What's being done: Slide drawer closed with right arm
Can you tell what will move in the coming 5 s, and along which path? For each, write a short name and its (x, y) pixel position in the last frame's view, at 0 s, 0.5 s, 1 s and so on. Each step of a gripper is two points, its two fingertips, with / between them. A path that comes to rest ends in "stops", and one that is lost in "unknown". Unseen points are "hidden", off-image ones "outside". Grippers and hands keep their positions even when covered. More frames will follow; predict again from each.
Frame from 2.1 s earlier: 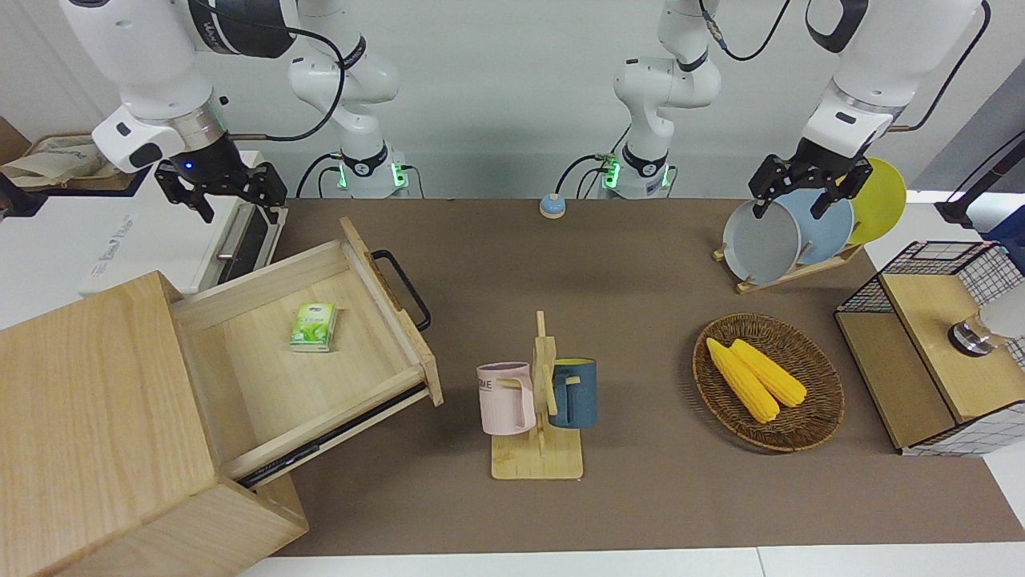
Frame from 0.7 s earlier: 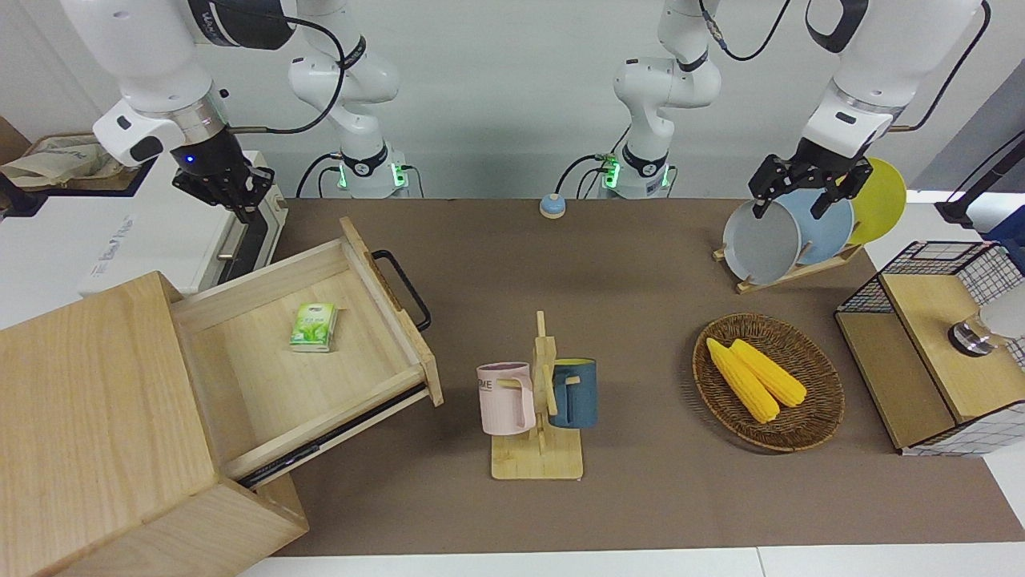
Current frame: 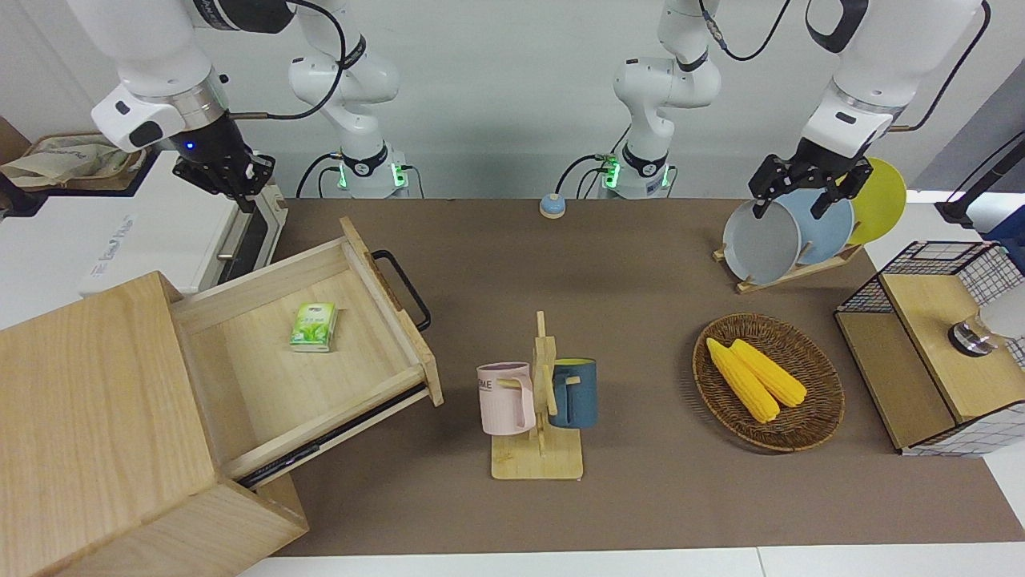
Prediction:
wooden drawer with black handle: (298, 353) (298, 353) (298, 353) (298, 353) (298, 353) (298, 353) (298, 353) (298, 353) (295, 354) (279, 361) (261, 369)
small green packet: (314, 327) (314, 327) (314, 327) (314, 327) (314, 327) (314, 327) (314, 327) (314, 327) (310, 328) (293, 335) (276, 343)
robot's right gripper: (249, 207)/(250, 207) (261, 180)/(262, 180) (312, 161)/(312, 161) (391, 170)/(392, 170) (440, 211)/(440, 211) (453, 240)/(454, 240) (460, 267)/(460, 267) (448, 282)/(448, 282) (423, 295)/(423, 295) (403, 303)/(403, 304) (385, 309)/(386, 310)

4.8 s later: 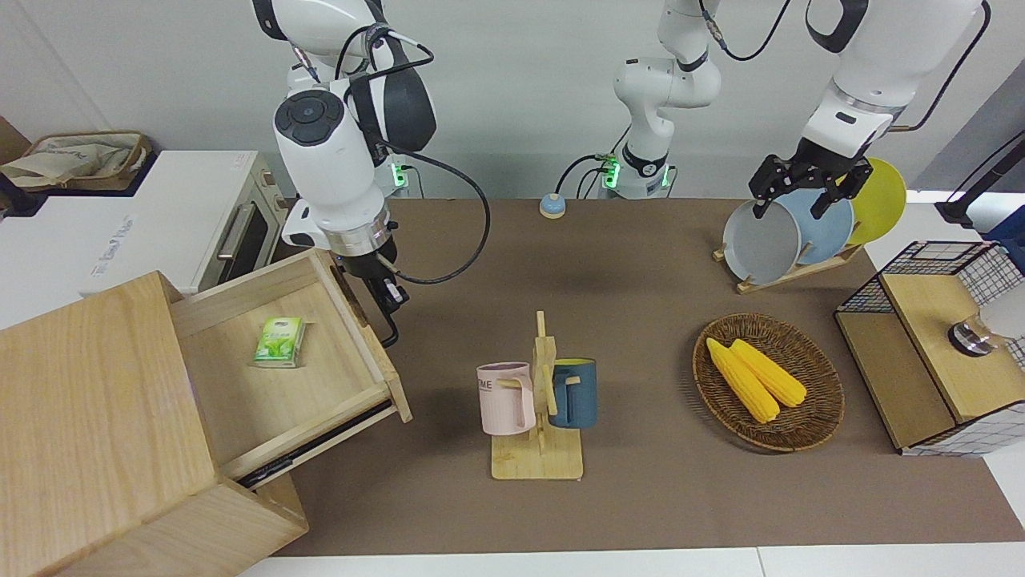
wooden drawer with black handle: (264, 367) (255, 372) (249, 375) (215, 391) (184, 405) (157, 418) (128, 432) (114, 438) stops
small green packet: (279, 341) (271, 346) (263, 350) (229, 365) (200, 378) (179, 388) hidden hidden hidden hidden hidden
robot's right gripper: (392, 308)/(392, 308) (383, 310)/(384, 310) (378, 312)/(379, 312) (344, 321)/(344, 321) (311, 326)/(311, 326) (283, 328)/(283, 329) (251, 332)/(251, 332) (236, 332)/(237, 332) (237, 332)/(238, 333) (288, 323)/(288, 324) (300, 269)/(301, 269)

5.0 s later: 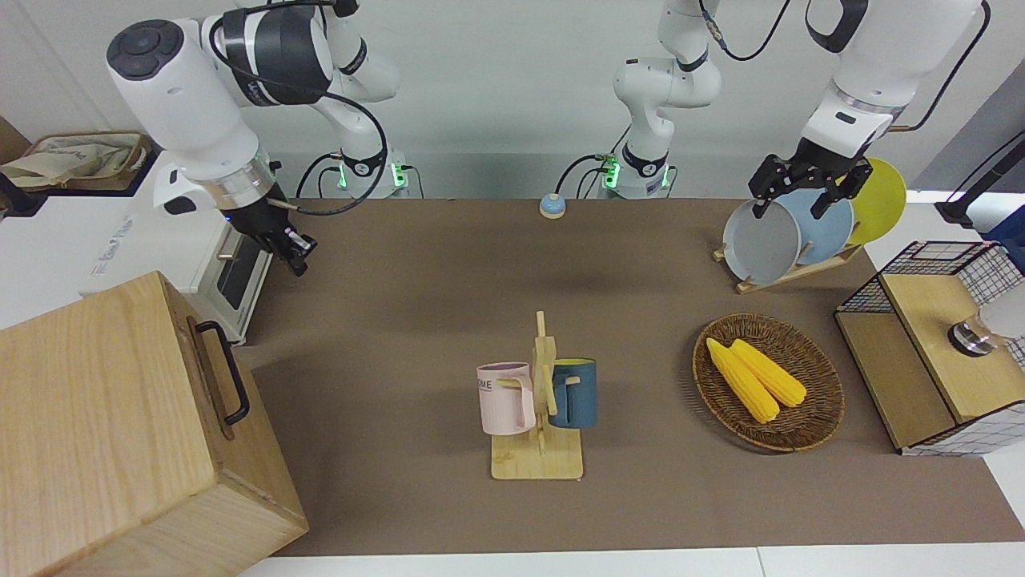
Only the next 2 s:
robot's right gripper: (300, 269)/(301, 269) (266, 226)/(267, 226) (260, 212)/(261, 212) (253, 213)/(257, 213) (241, 207)/(280, 207)

